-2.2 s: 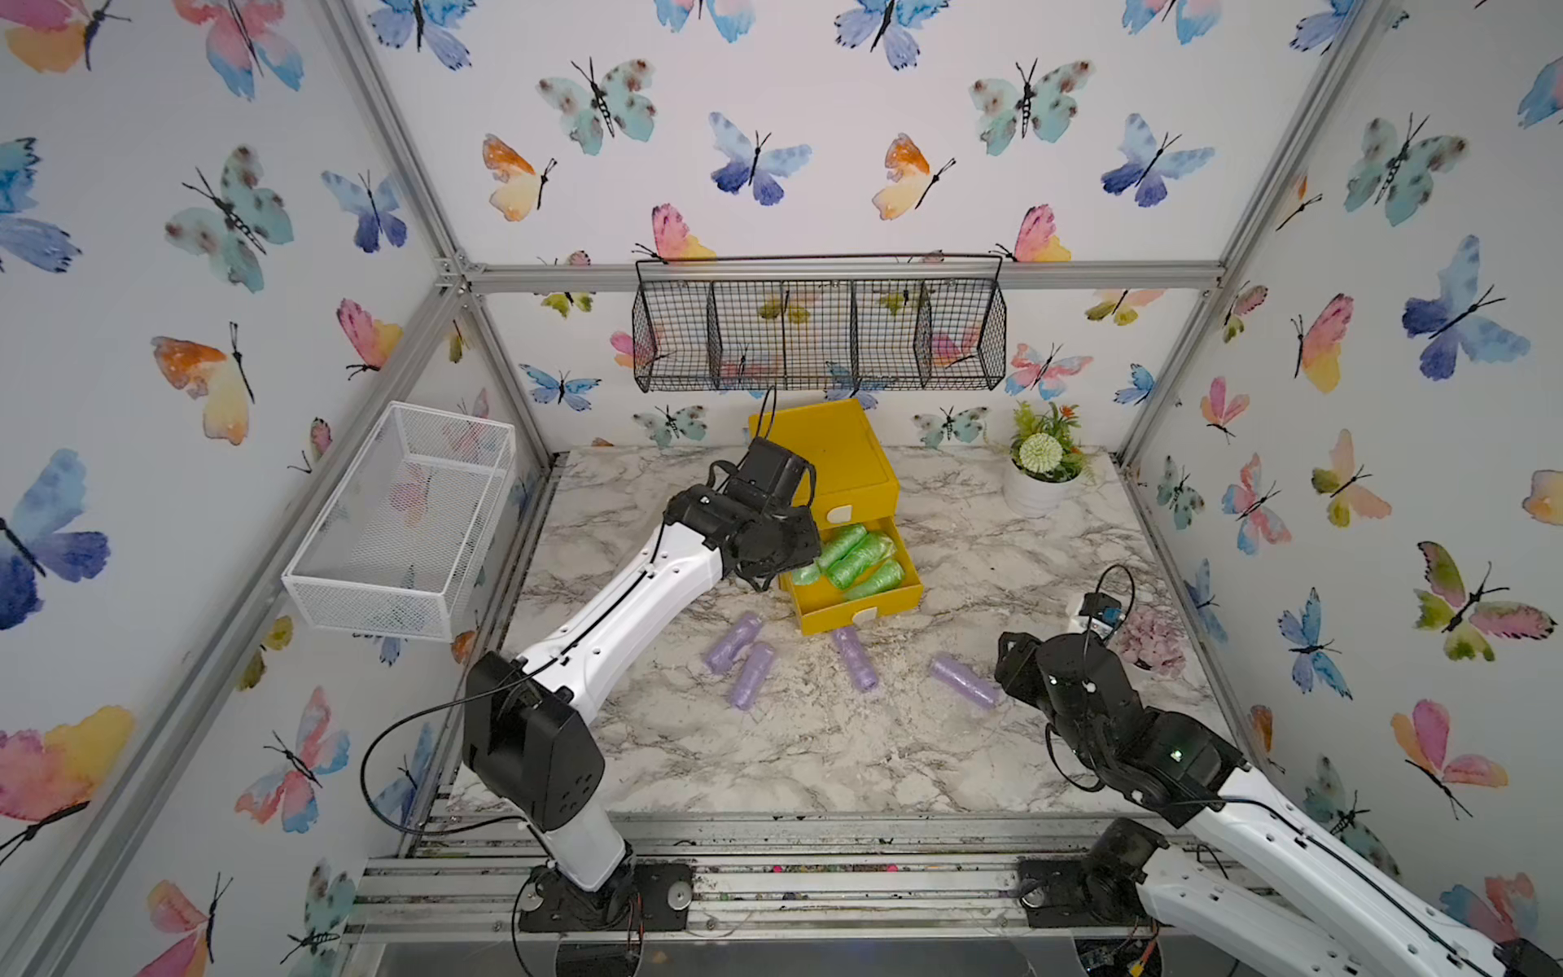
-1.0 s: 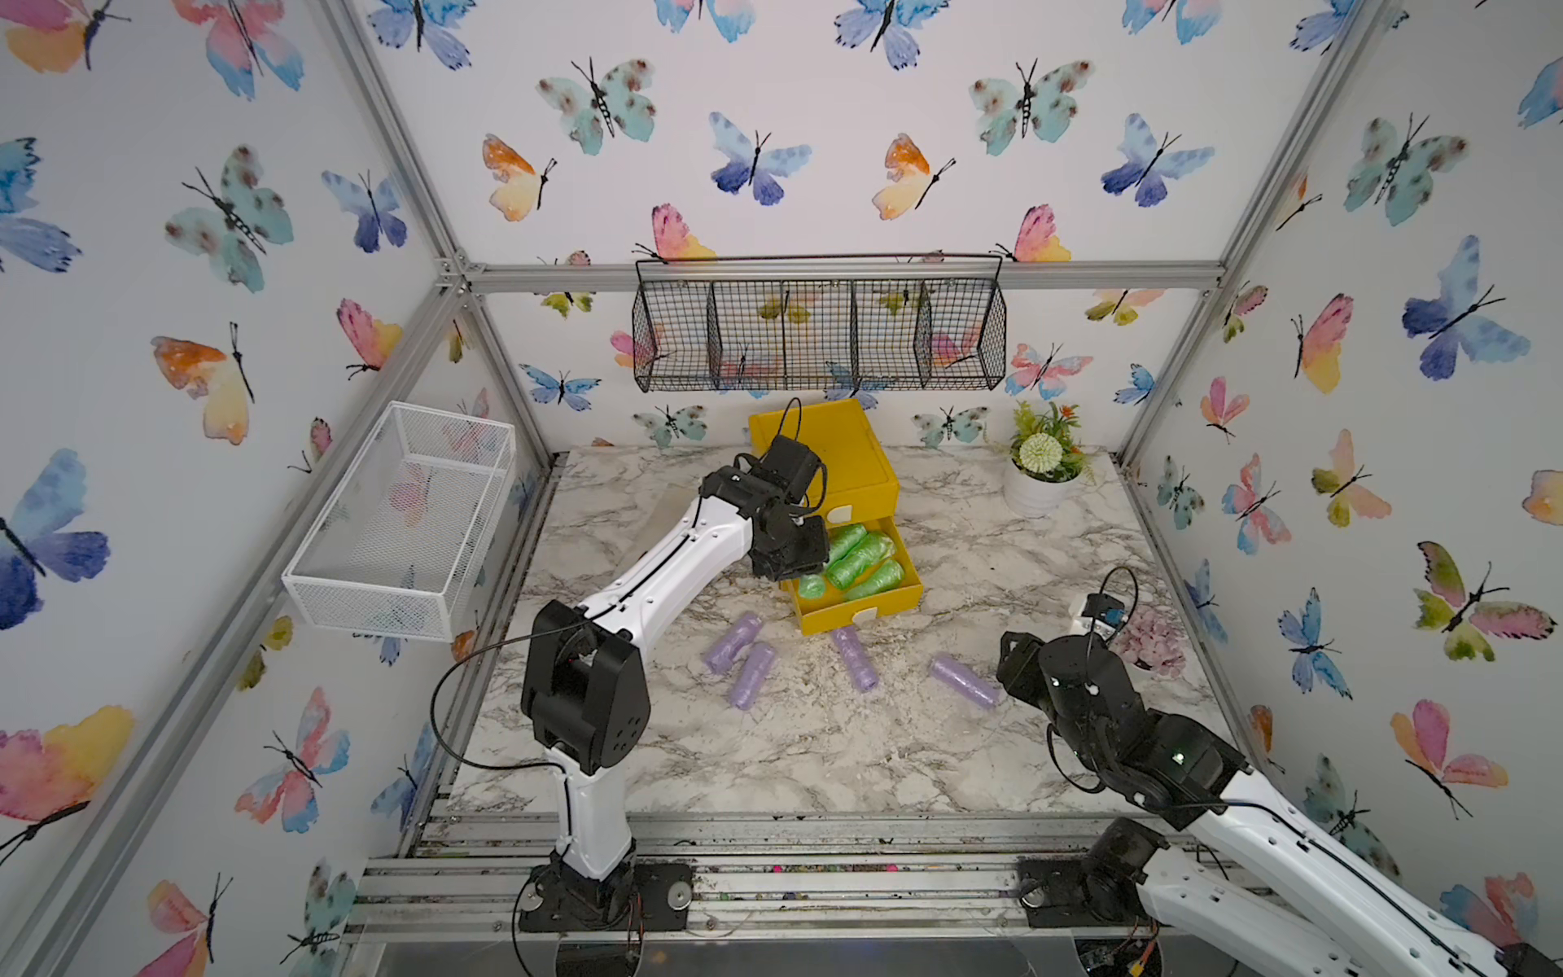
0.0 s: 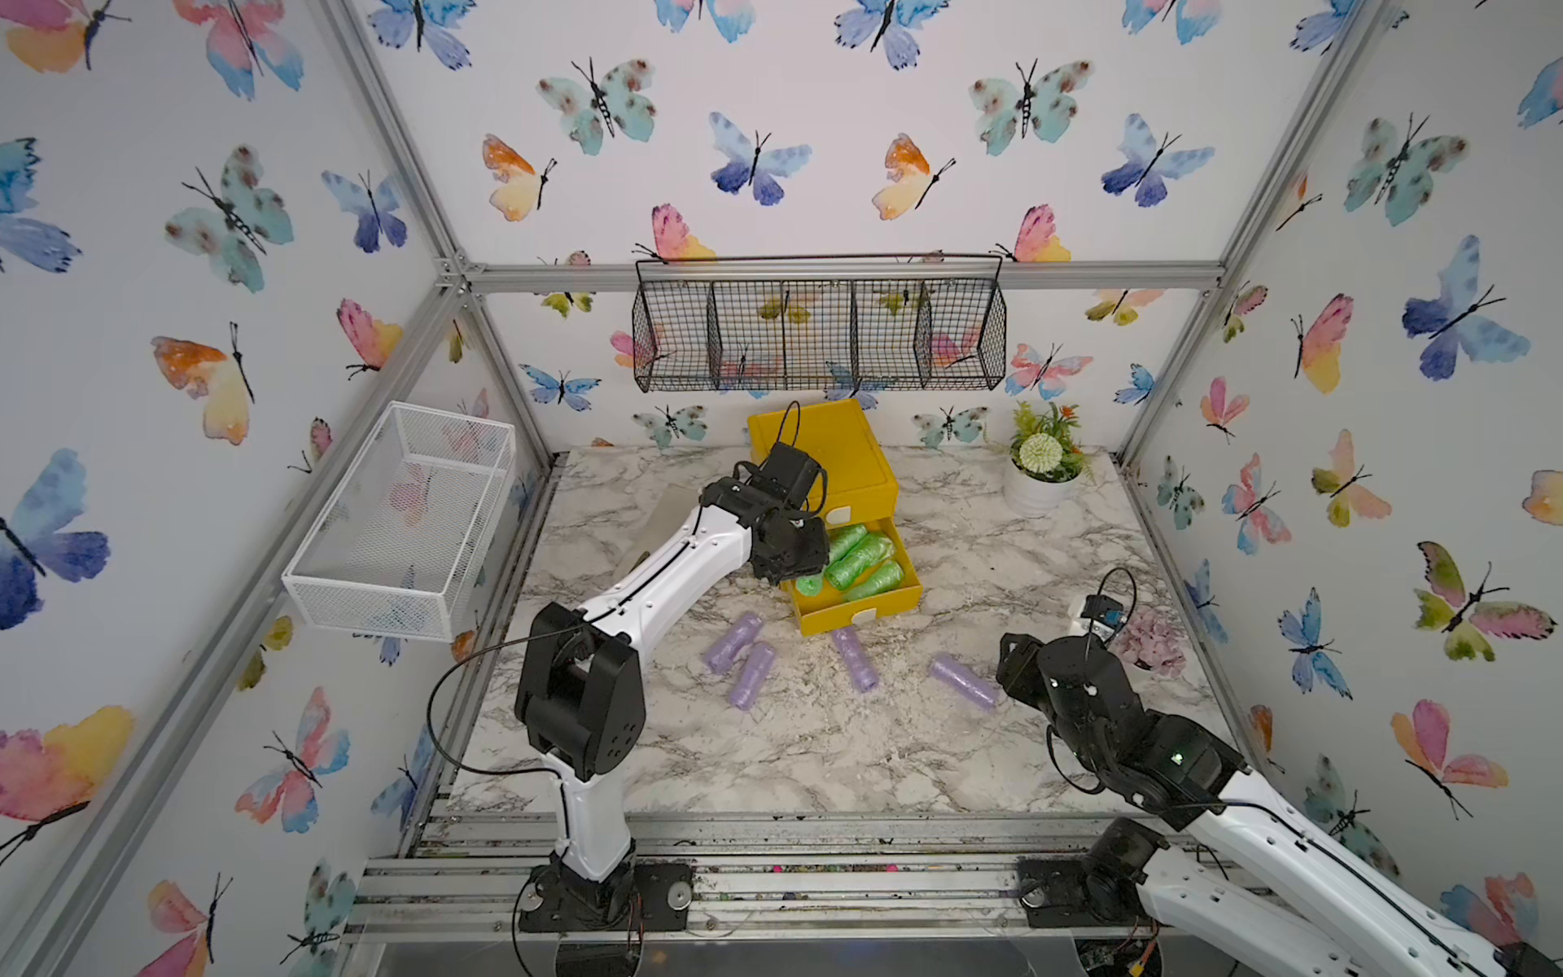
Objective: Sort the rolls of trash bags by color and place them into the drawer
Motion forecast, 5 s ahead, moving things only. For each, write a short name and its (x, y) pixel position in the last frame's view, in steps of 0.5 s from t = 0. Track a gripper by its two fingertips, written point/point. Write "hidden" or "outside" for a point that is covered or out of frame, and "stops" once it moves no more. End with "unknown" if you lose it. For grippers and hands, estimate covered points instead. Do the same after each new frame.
left gripper: (816, 562)/(791, 576) (808, 574)/(781, 586) (811, 572)/(784, 584) (813, 562)/(784, 574) (817, 562)/(781, 575) (800, 527)/(777, 543) (770, 470)/(769, 486) (769, 452)/(774, 469) stops
right gripper: (1006, 637)/(1001, 674) (1004, 640)/(999, 674) (1004, 640)/(999, 674) (1004, 640)/(996, 677) (1002, 640)/(995, 677) (974, 635)/(973, 673) (928, 627)/(938, 668) (889, 632)/(903, 667) (871, 630)/(885, 661) (854, 597)/(869, 625) (850, 571)/(865, 598)

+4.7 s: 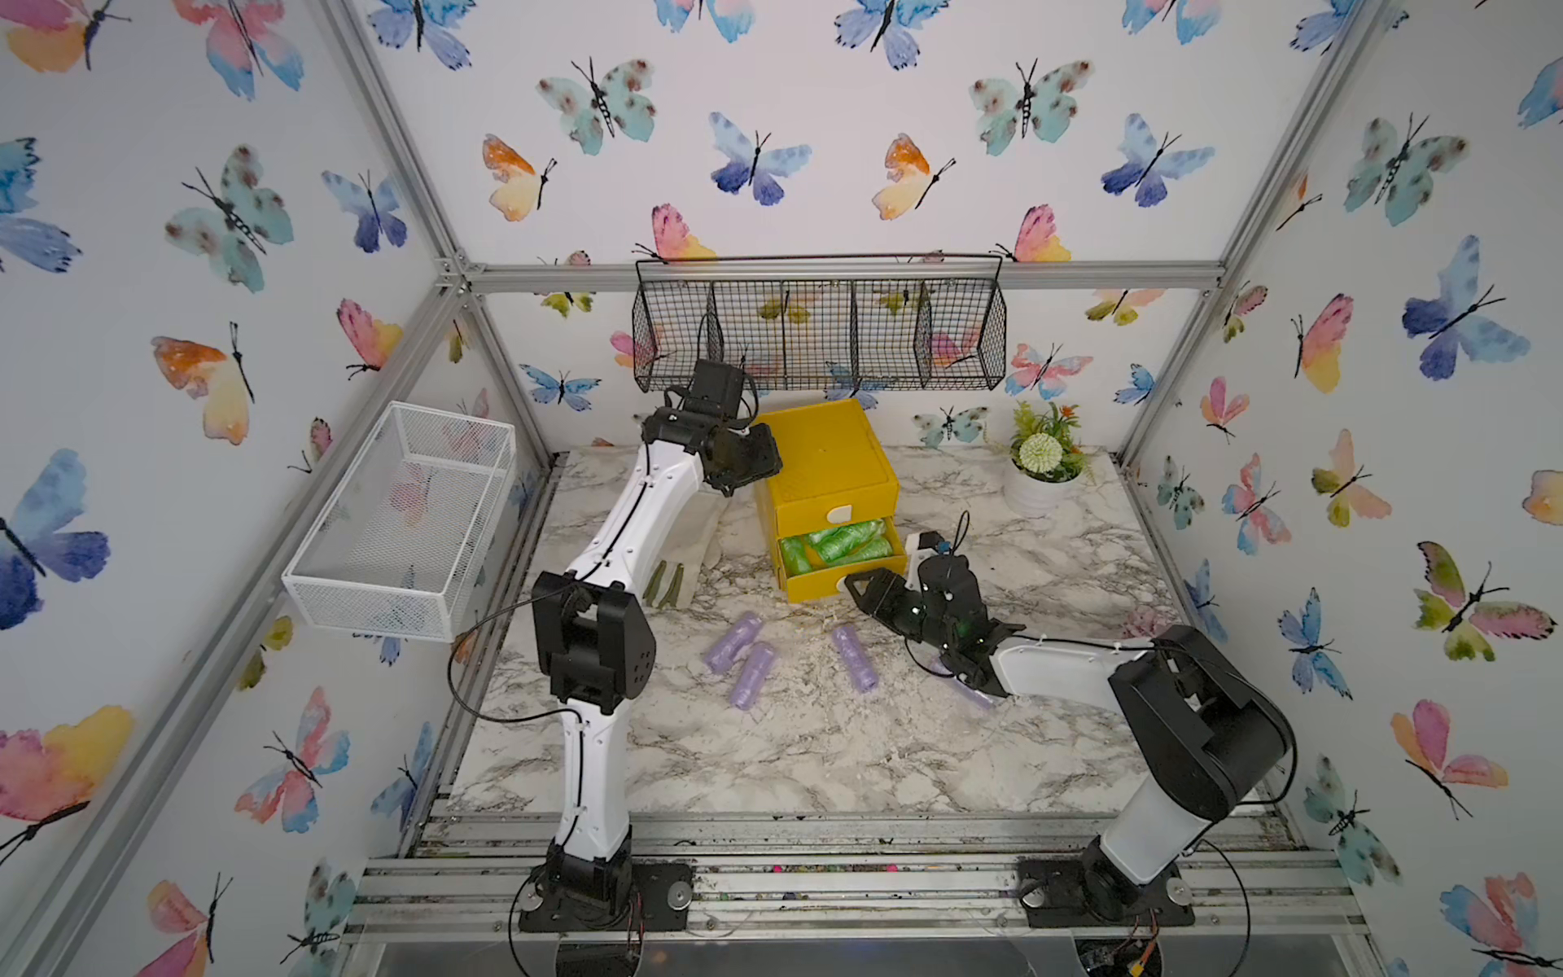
yellow drawer: hidden hidden hidden (828, 567) (828, 567) (828, 567) (828, 567) (830, 569) (837, 587) (844, 602) (846, 606)
purple trash bag roll: (855, 657) (855, 657) (855, 657) (855, 657) (855, 657) (855, 657) (855, 657) (855, 657) (857, 668) (862, 681) (861, 688)
right gripper: (847, 579)/(862, 606) (852, 566)/(867, 593) (856, 553)/(871, 580) (863, 547)/(878, 576) (857, 560)/(871, 591) (844, 565)/(854, 593) (834, 565)/(842, 588) (835, 573)/(840, 586) (844, 606)/(849, 618) (854, 633)/(859, 643) (853, 642)/(860, 651)

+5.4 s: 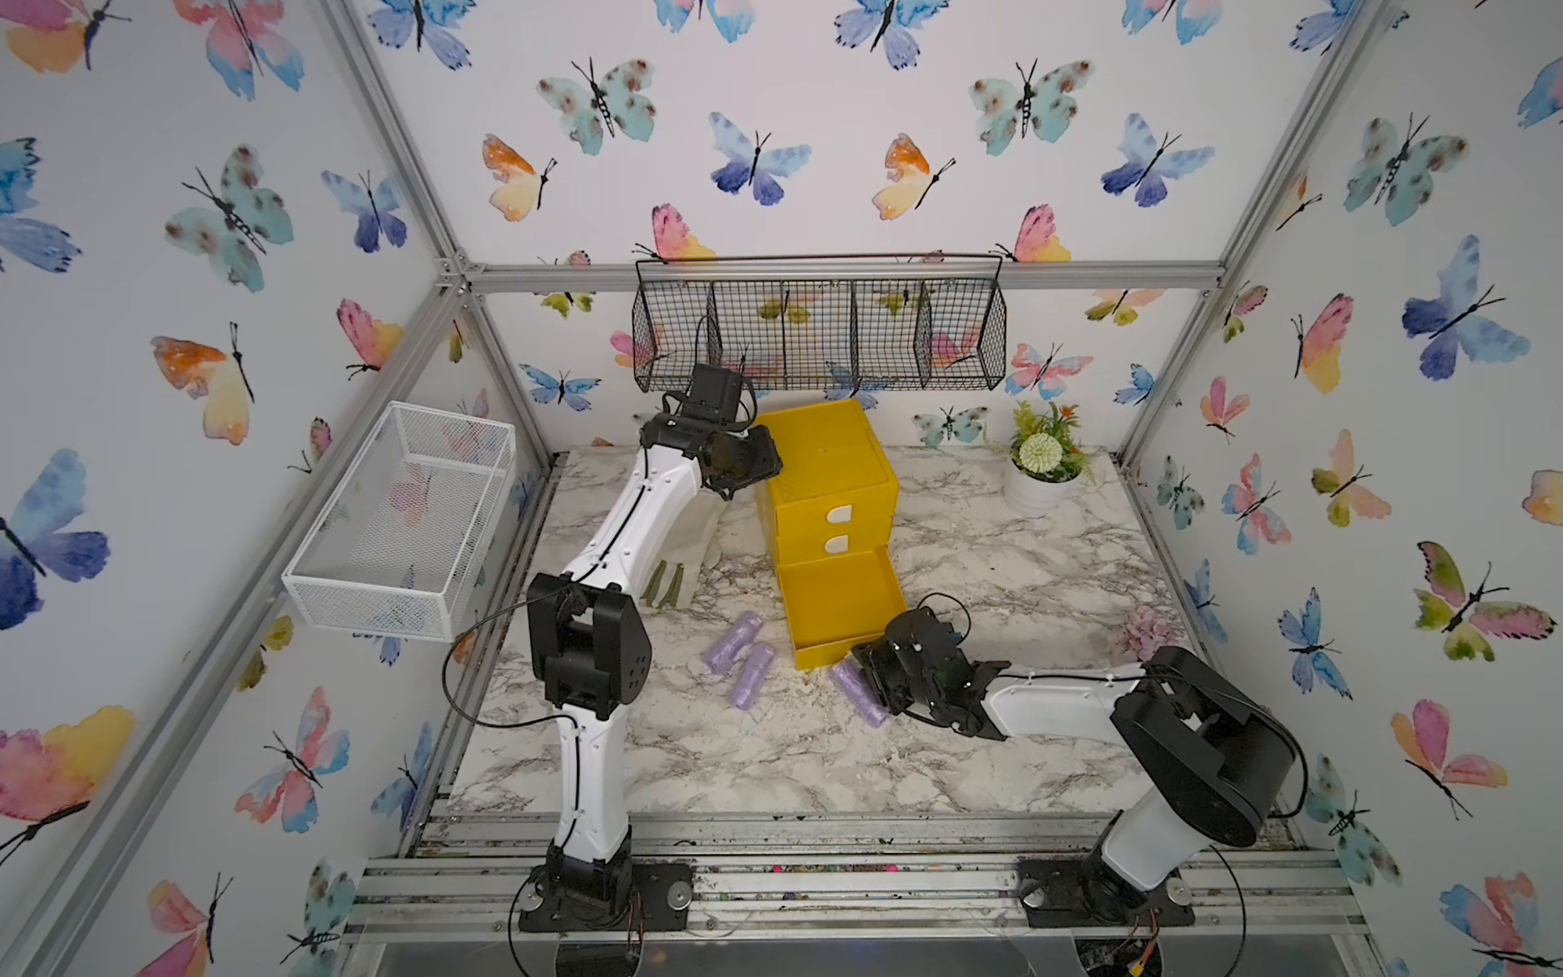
left gripper: (772, 452)/(777, 469) (772, 452)/(777, 469) (771, 455)/(775, 473) (742, 465)/(742, 489) (689, 510)/(687, 541) (664, 585)/(664, 614) stops
right gripper: (852, 647)/(860, 657) (855, 644)/(867, 668) (863, 628)/(875, 658) (886, 605)/(894, 639) (922, 602)/(930, 642) (948, 607)/(951, 645) (944, 643)/(945, 677) (948, 659)/(950, 692) (947, 666)/(949, 694) (947, 672)/(947, 694) (950, 655)/(947, 677)

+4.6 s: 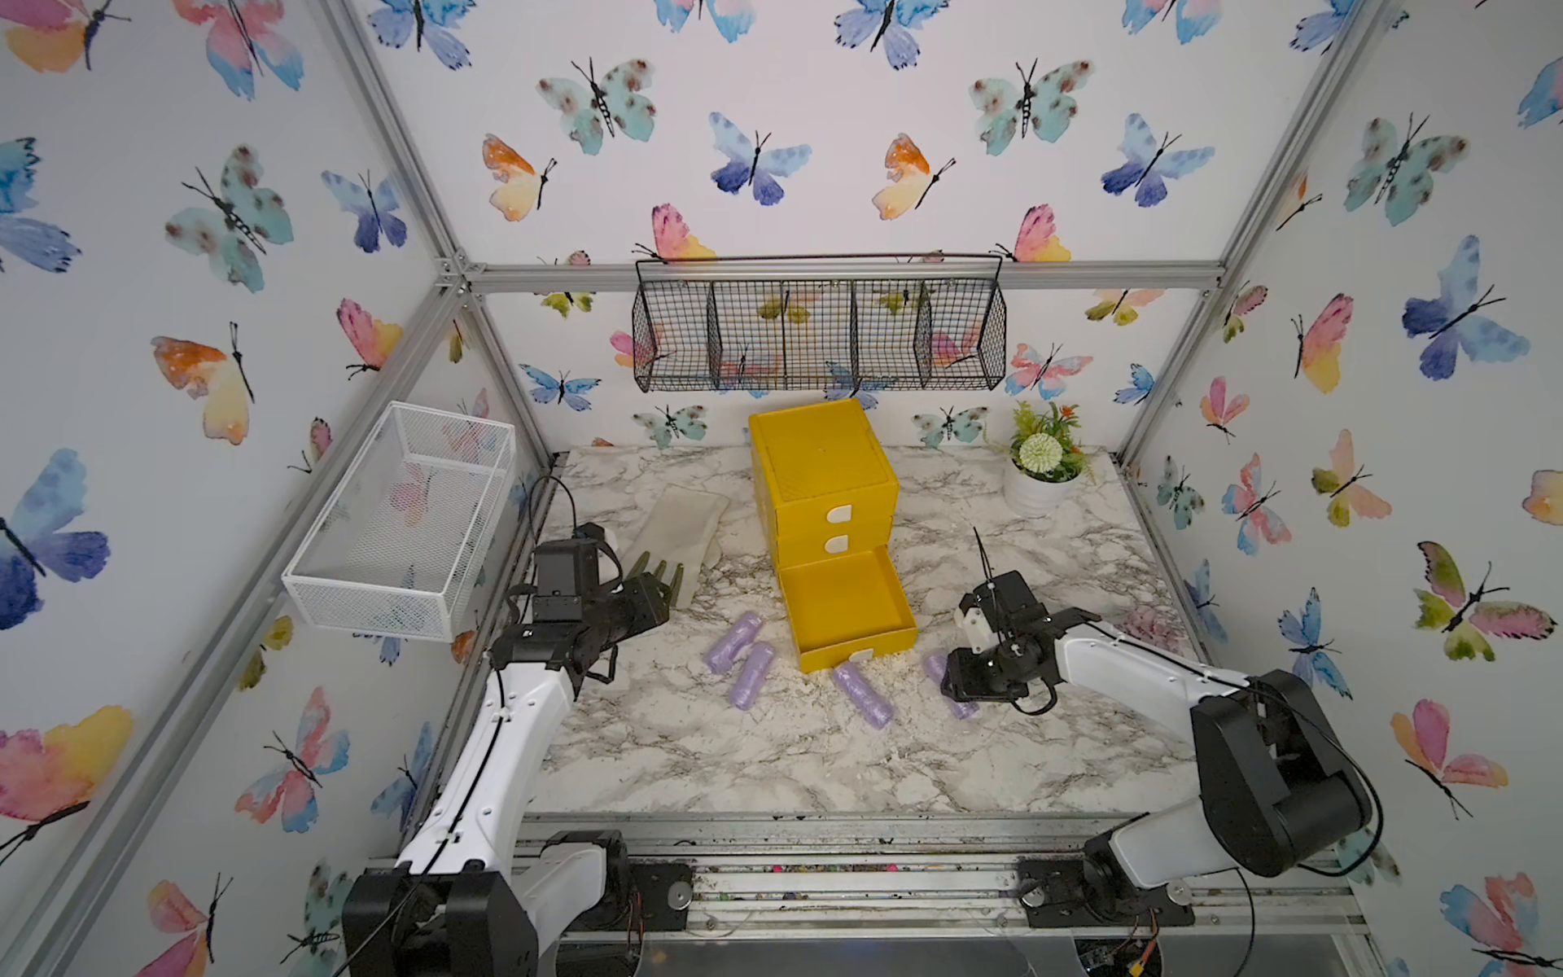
purple trash bag roll: (950, 686) (947, 664) (945, 627) (928, 595) (906, 594) (895, 600) (868, 603) (854, 592) (845, 584) (848, 578) (851, 572)
right gripper: (947, 672)/(947, 694) (951, 651)/(947, 673) (954, 618)/(946, 638) (938, 590)/(928, 606) (913, 589)/(903, 604) (896, 595)/(888, 610) (865, 598)/(864, 615) (848, 586)/(854, 605) (837, 577)/(846, 596) (838, 570)/(848, 591) (841, 563)/(851, 586)

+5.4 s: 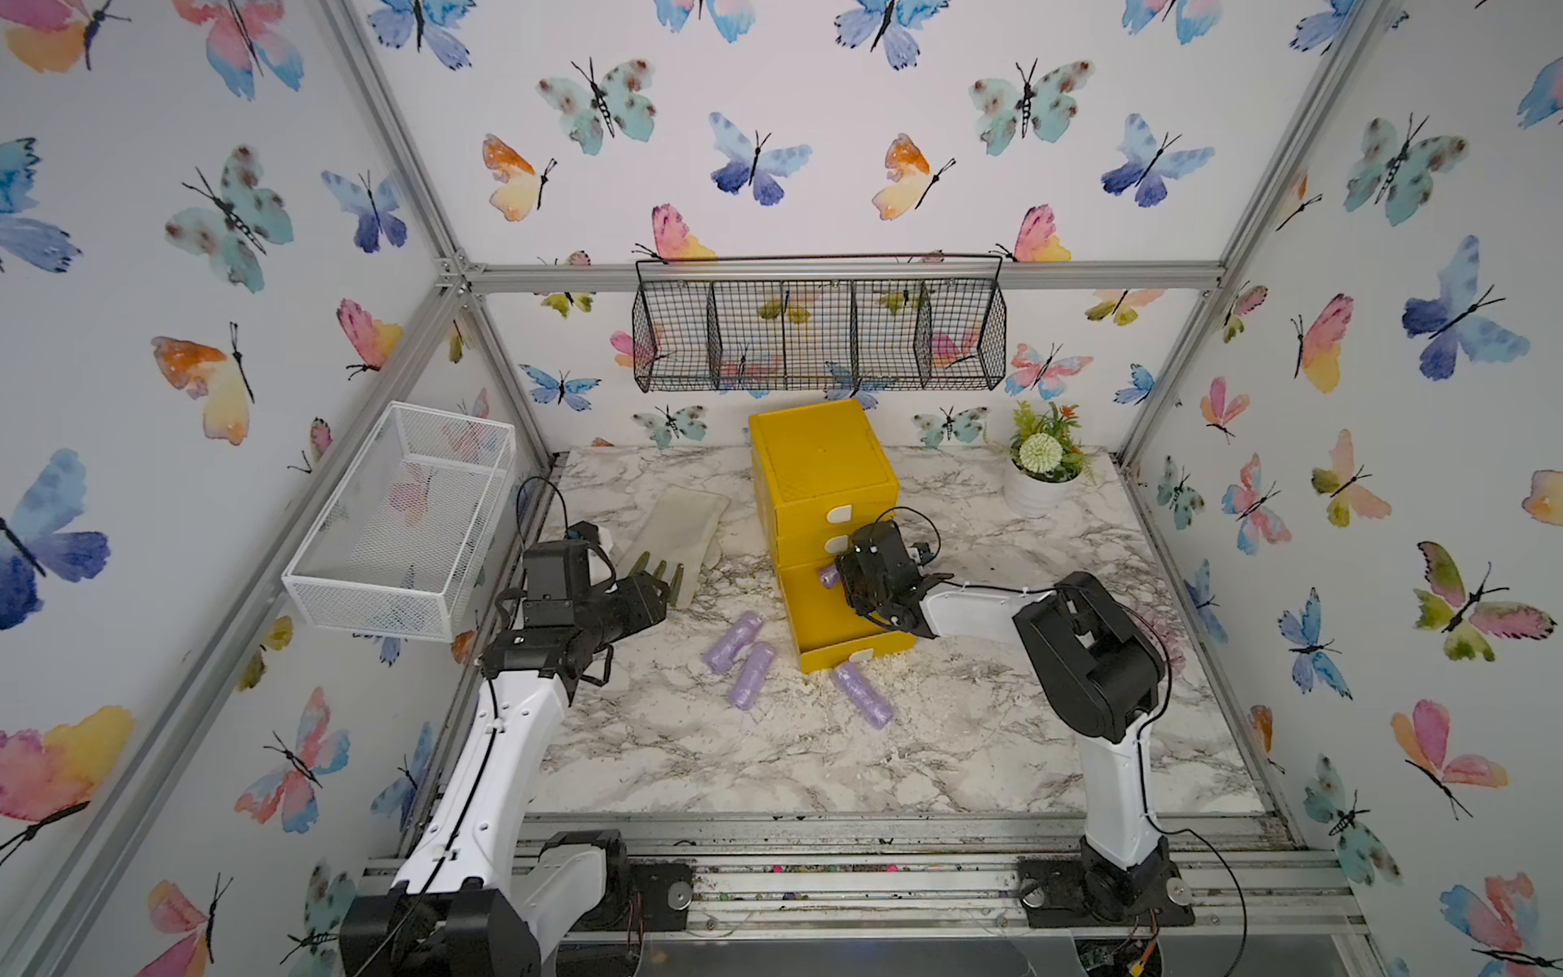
left gripper: (664, 586)/(664, 616) (664, 586)/(662, 616) (684, 606)/(681, 636) (712, 632)/(711, 664) (746, 660)/(752, 692) (742, 663)/(761, 684) (743, 671)/(768, 684) (744, 675)/(771, 685) (769, 651)/(794, 663) (834, 617)/(854, 632) (868, 608)/(885, 623)
right gripper: (838, 559)/(850, 586) (851, 547)/(866, 586) (882, 563)/(895, 603) (915, 584)/(927, 623) (940, 595)/(950, 637) (940, 604)/(950, 645) (940, 609)/(950, 648) (942, 610)/(951, 650) (949, 610)/(955, 652) (967, 617)/(973, 659) (987, 625)/(995, 669)

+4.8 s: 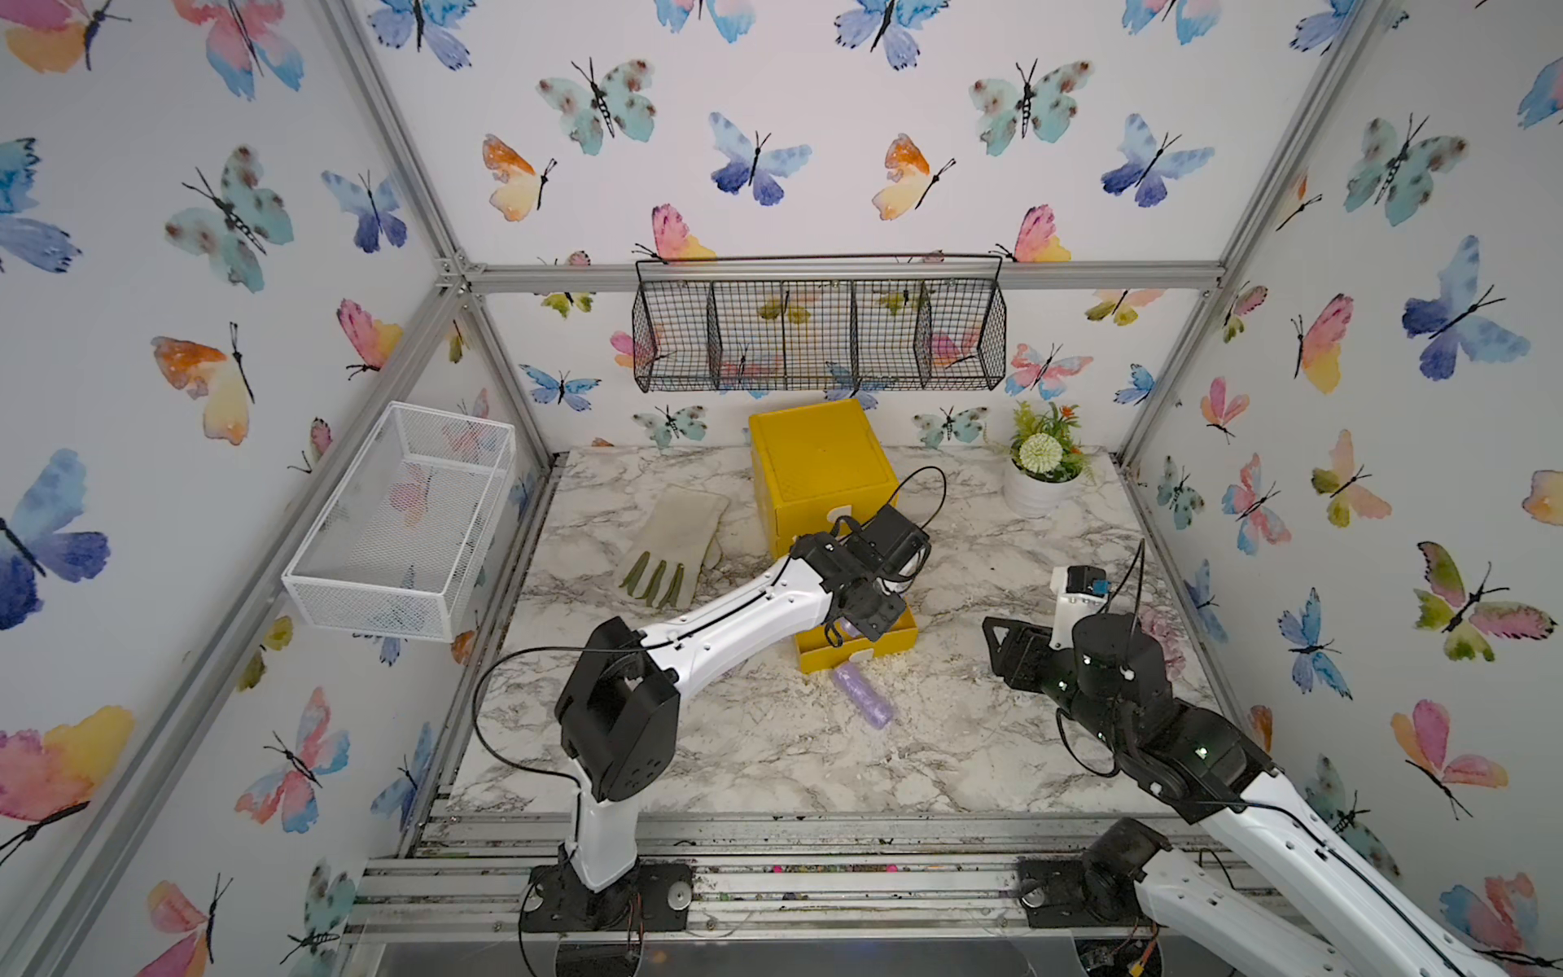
left gripper: (864, 613)/(882, 628) (874, 601)/(889, 616) (853, 593)/(867, 610) (854, 588)/(869, 605) (856, 585)/(871, 605) (862, 585)/(878, 607) (866, 572)/(882, 595) (774, 594)/(764, 633) (696, 616)/(691, 659) stops
right gripper: (984, 623)/(992, 667) (992, 628)/(999, 672) (991, 628)/(999, 672) (990, 628)/(997, 672) (988, 628)/(995, 672) (987, 628)/(994, 672) (982, 626)/(990, 672) (947, 620)/(960, 664) (882, 652)/(896, 689) (860, 686)/(877, 723) (852, 686)/(869, 721)

